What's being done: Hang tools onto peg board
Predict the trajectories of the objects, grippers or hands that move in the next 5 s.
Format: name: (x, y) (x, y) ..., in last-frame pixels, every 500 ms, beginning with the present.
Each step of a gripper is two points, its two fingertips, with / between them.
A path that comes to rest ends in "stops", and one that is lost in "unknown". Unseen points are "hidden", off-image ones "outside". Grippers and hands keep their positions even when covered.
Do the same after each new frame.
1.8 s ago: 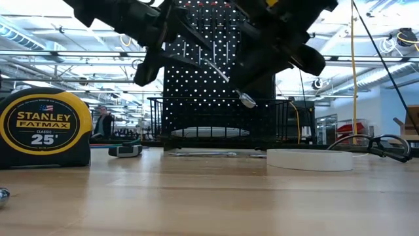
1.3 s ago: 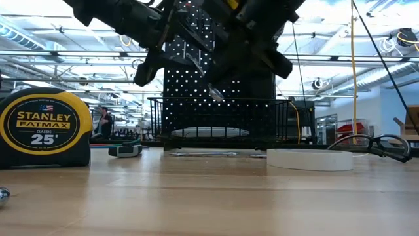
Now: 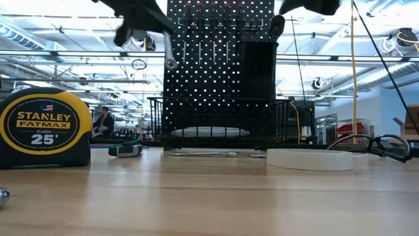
small silver combination wrench: (168, 45) hidden hidden (255, 1) (254, 20) (253, 34) (253, 42) hidden hidden hidden hidden
robot's left gripper: (174, 31)/(174, 31) outside outside outside outside (256, 12)/(257, 12) (257, 18)/(257, 18) (255, 23)/(261, 20) (252, 14)/(261, 10) outside outside
robot's right gripper: outside/(278, 15) outside/(338, 9) outside/(358, 15) (350, 17)/(342, 35) outside outside outside outside outside outside outside

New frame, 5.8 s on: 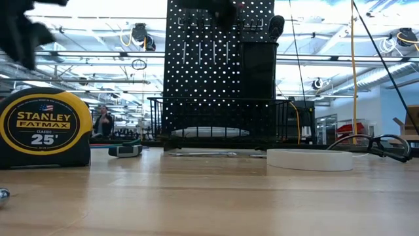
yellow and black tape measure: (43, 128) (43, 128) (43, 128) (43, 128) (43, 128) (43, 128) (43, 128) (43, 128) (43, 128) (46, 128) (58, 128)
robot's left gripper: (31, 71)/(18, 62) (5, 111)/outside outside outside outside outside (8, 156)/(23, 154) outside/(3, 144) outside (6, 156)/(13, 156) (33, 152)/(37, 153)
robot's right gripper: outside/(176, 3) (165, 7)/(169, 25) (164, 8)/(169, 26) (173, 17)/(177, 34) (188, 30)/(190, 45) (199, 38)/(199, 51) (200, 45)/(199, 57) (207, 50)/(206, 62) (209, 49)/(207, 60) (209, 52)/(207, 62) (215, 46)/(213, 57)

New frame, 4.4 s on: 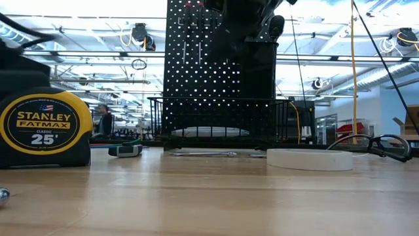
yellow and black tape measure: (43, 128) (56, 128) (64, 128) stops
long silver combination wrench: hidden (20, 155) (20, 155) (20, 155) (20, 155) (23, 154) (28, 152) (29, 152) (29, 156) stops
robot's left gripper: outside (36, 152)/(39, 152) (20, 157)/(32, 158) (31, 148)/(43, 149) (28, 159)/(42, 159) (45, 160)/(51, 160) (72, 148)/(72, 148) (78, 150)/(78, 150) (65, 155)/(72, 155) (72, 159)/(78, 159) (82, 158)/(82, 158)
robot's right gripper: (209, 51)/(207, 62) (214, 48)/(212, 58) (216, 47)/(214, 57) (222, 51)/(220, 61) (224, 40)/(222, 51) (223, 39)/(221, 50) (225, 40)/(222, 51) (225, 40)/(222, 51) (225, 40)/(223, 51) (224, 39)/(222, 50) (219, 33)/(217, 44)

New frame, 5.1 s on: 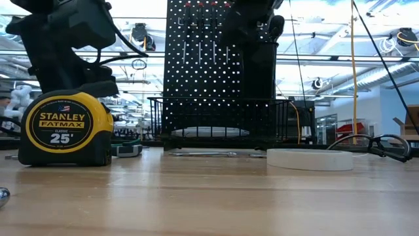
robot's left gripper: (83, 156)/(84, 156) (84, 147)/(84, 147) (101, 105)/(101, 104) (102, 95)/(102, 94) (61, 128)/(61, 128) (71, 115)/(60, 107) (64, 90)/(20, 54) (62, 81)/(21, 41) outside outside outside
robot's right gripper: (220, 33)/(219, 46) (263, 54)/(262, 66) (257, 77)/(264, 87) (181, 99)/(189, 105) (163, 94)/(168, 98) (175, 76)/(181, 84) (224, 62)/(225, 83) (307, 54)/(285, 85) (373, 31)/(327, 74) (373, 32)/(326, 73) (400, 38)/(343, 78)

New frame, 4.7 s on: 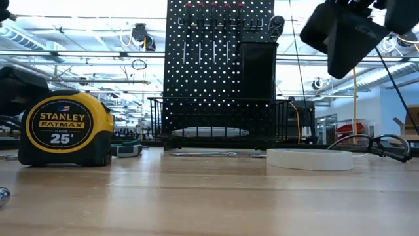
robot's left gripper: outside outside outside (13, 20)/(8, 18) outside outside outside outside outside outside outside
robot's right gripper: (384, 33)/(333, 74) (402, 42)/(345, 80) (399, 42)/(344, 80) outside/(282, 16) outside outside outside outside outside outside outside

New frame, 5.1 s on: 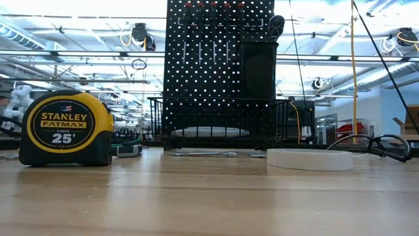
chrome socket extension bar: hidden hidden hidden (287, 5) (273, 20) (270, 30) (267, 37) (265, 42) stops
robot's right gripper: outside outside outside outside (269, 13)/(270, 14) (266, 20)/(267, 21) (263, 26)/(263, 27) (260, 34)/(261, 35) (259, 32)/(262, 39) (261, 35)/(265, 45) (268, 36)/(271, 46)

